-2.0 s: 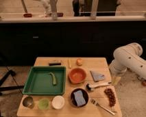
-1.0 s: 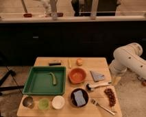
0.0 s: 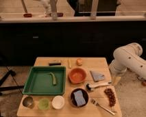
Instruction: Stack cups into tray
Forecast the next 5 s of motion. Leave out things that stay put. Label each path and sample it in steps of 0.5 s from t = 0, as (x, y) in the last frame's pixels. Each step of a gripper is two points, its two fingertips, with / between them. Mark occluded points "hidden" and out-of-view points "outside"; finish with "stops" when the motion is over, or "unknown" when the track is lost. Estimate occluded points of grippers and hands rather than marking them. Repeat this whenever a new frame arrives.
robot's right gripper: (113, 85)/(109, 68) (110, 88)/(104, 71) (95, 96)/(88, 78) (89, 109)/(77, 91) (89, 109)/(77, 91) (85, 111)/(72, 93) (71, 113)/(57, 98) outside/(44, 106) outside/(43, 108) outside/(42, 108) outside/(39, 106)

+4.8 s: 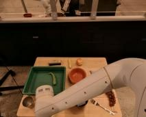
light green plastic cup: hidden hidden hidden hidden hidden (45, 105) (44, 107) (43, 109) (39, 107) hidden hidden
robot's right gripper: outside/(39, 107) outside/(38, 105) outside/(37, 104) outside/(37, 104) outside/(38, 105) outside/(41, 108) (47, 114)/(45, 112) (44, 114)/(44, 113) (42, 113)/(41, 112) (39, 109)/(38, 108) (31, 106)/(30, 106)

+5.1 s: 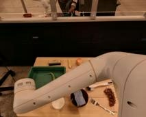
robot's right gripper: (30, 106)/(29, 105) (24, 106)/(23, 106) (25, 106)/(24, 105) (28, 107)/(24, 104) (33, 109)/(19, 101) (35, 110)/(17, 100) (35, 110)/(17, 100) (33, 116)/(18, 103) (33, 116)/(19, 103) outside/(23, 103) outside/(25, 103)

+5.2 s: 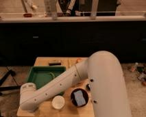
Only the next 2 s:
robot's right gripper: outside/(26, 105) (34, 114)/(31, 110) (33, 111)/(33, 111) (33, 110)/(32, 109) (32, 106)/(31, 105)

